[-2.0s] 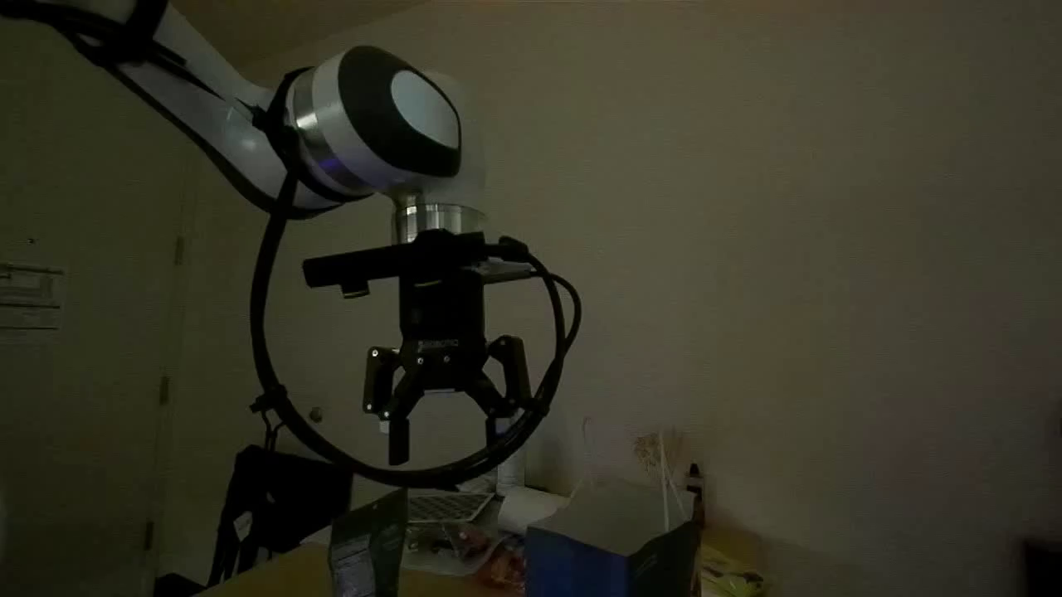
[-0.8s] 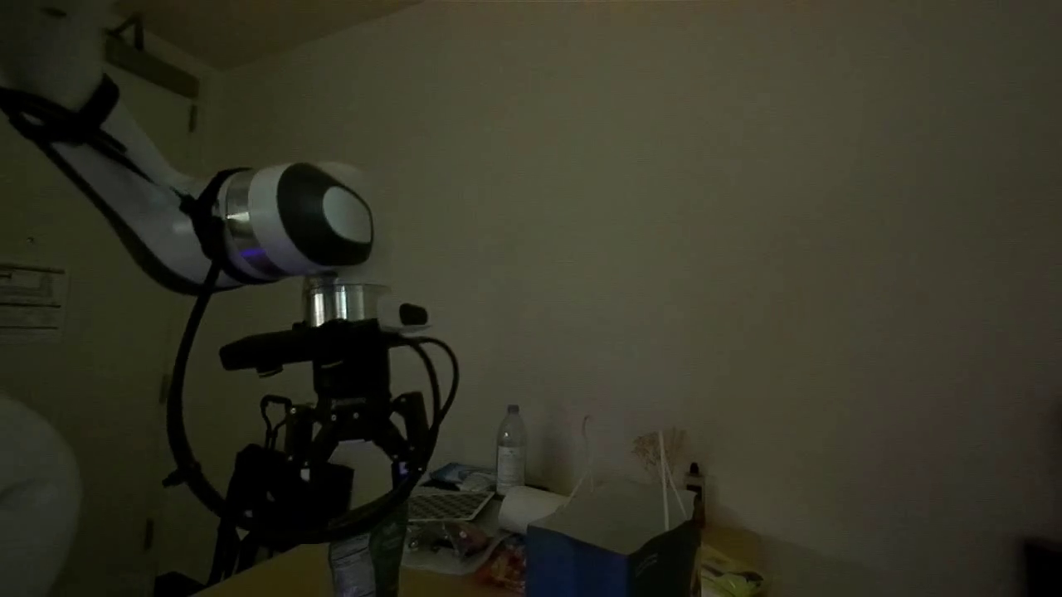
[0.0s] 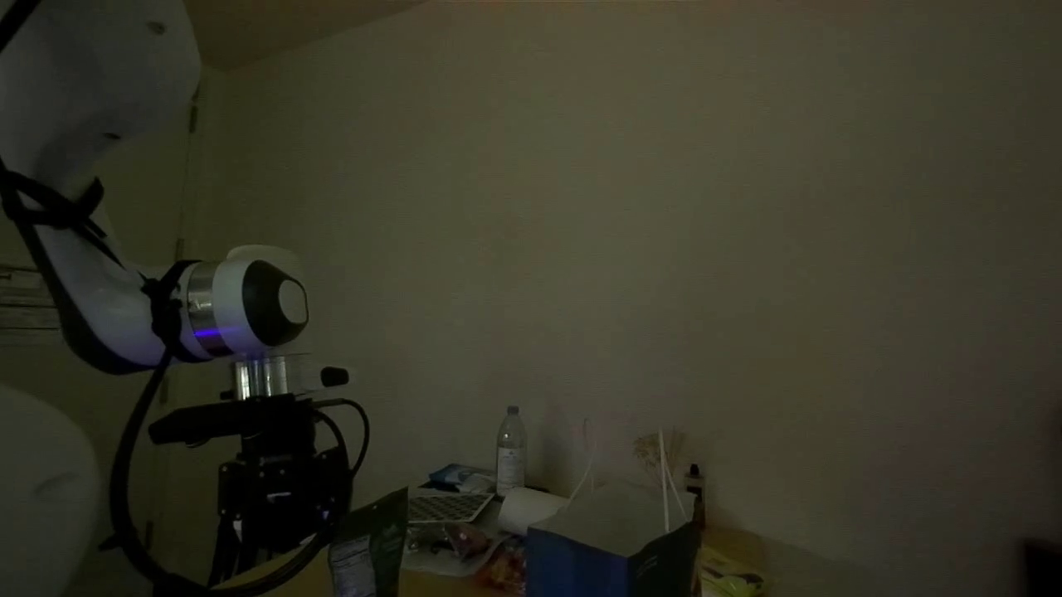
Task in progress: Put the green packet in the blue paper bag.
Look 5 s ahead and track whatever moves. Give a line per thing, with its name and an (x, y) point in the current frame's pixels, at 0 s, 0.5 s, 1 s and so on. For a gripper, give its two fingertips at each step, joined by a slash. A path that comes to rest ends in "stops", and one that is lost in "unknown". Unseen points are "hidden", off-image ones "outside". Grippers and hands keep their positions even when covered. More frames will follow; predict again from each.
gripper: (324, 542)/(257, 549) (361, 488)/(304, 496) (375, 467)/(323, 476) (379, 481)/(339, 483) (386, 488)/(348, 490) (396, 520)/(361, 520) (390, 540)/(374, 539) (375, 549)/(373, 548) (366, 479)/(364, 480) (341, 399)/(339, 399) (346, 416)/(335, 417)

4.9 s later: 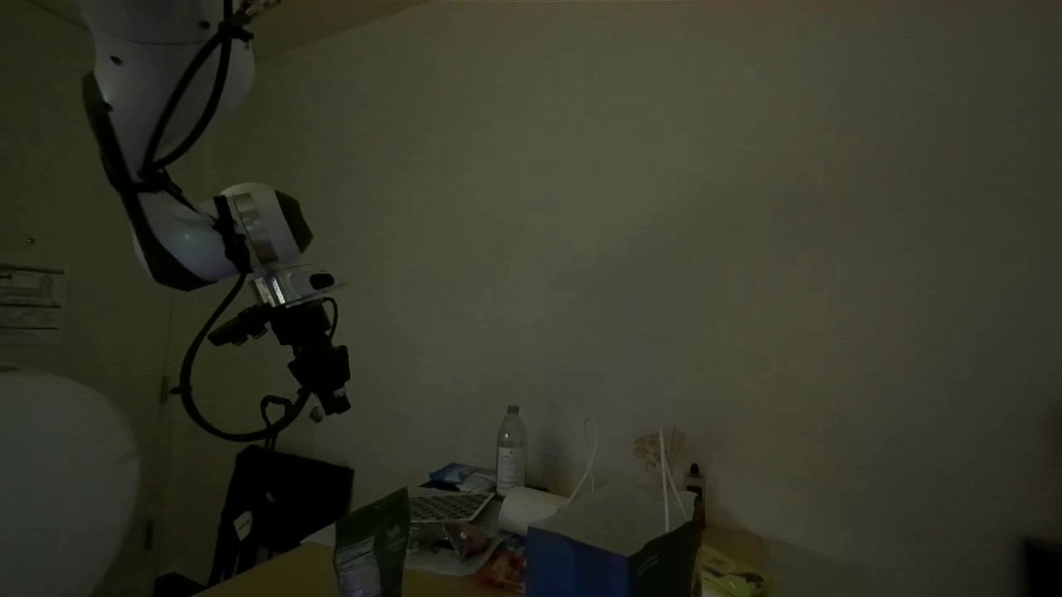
green packet: (372, 565) (372, 565) (372, 565) (372, 565) (375, 567) (377, 567) (382, 569) (387, 563) (387, 499) (368, 422) (371, 420)
gripper: (345, 410)/(335, 412) (377, 464)/(356, 462) (386, 477)/(361, 473) (394, 516)/(371, 511) (402, 556)/(377, 550) (394, 560)/(374, 555) (388, 561)/(380, 559) (389, 558)/(388, 558) (388, 488)/(387, 488) (369, 409)/(368, 409) (367, 411)/(367, 411)

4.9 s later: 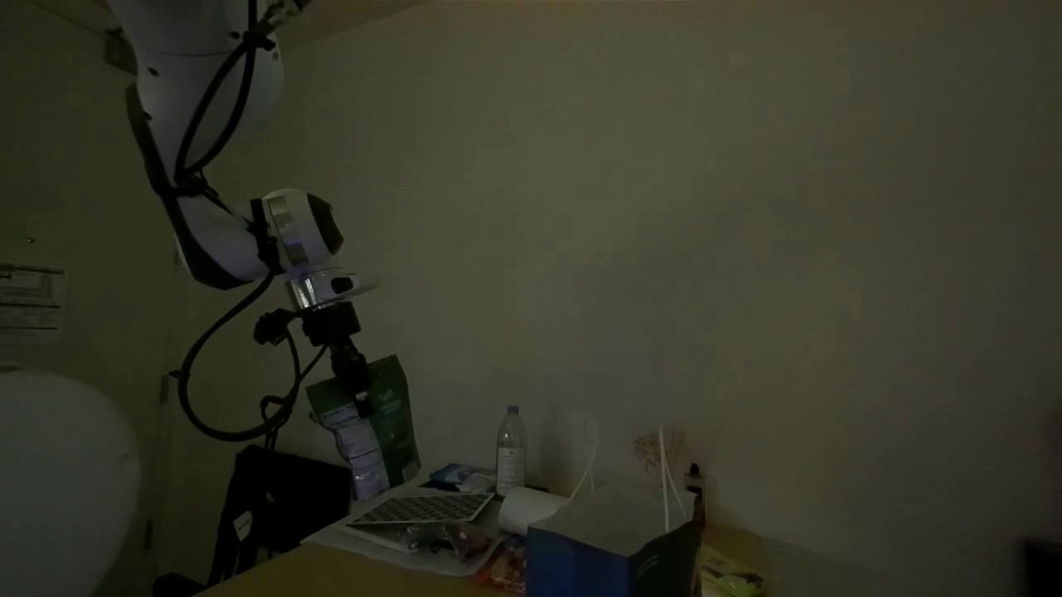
green packet: (368, 428) (387, 370) (408, 336) (411, 341) (432, 349) (448, 353) (467, 356) (509, 354) (552, 351) (588, 338) (618, 312)
gripper: (368, 414)/(367, 414) (384, 359)/(384, 360) (405, 325)/(405, 326) (408, 333)/(408, 333) (425, 337)/(425, 337) (428, 341)/(429, 341) (462, 344)/(463, 344) (527, 342)/(528, 342) (535, 336)/(536, 335) (582, 329)/(583, 329) (606, 300)/(607, 299)

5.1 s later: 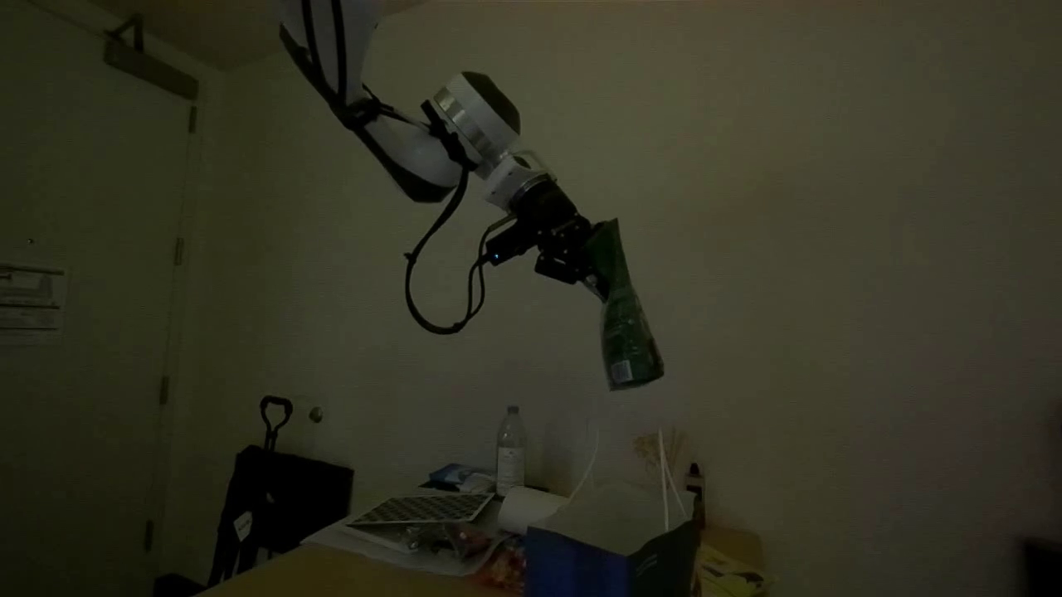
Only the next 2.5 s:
green packet: (622, 308) (588, 345) (554, 381) (576, 406) hidden hidden
gripper: (613, 295)/(614, 294) (616, 330)/(618, 329) (546, 364)/(547, 364) (566, 386)/(567, 386) (603, 395)/(605, 395) (594, 404)/(620, 393)

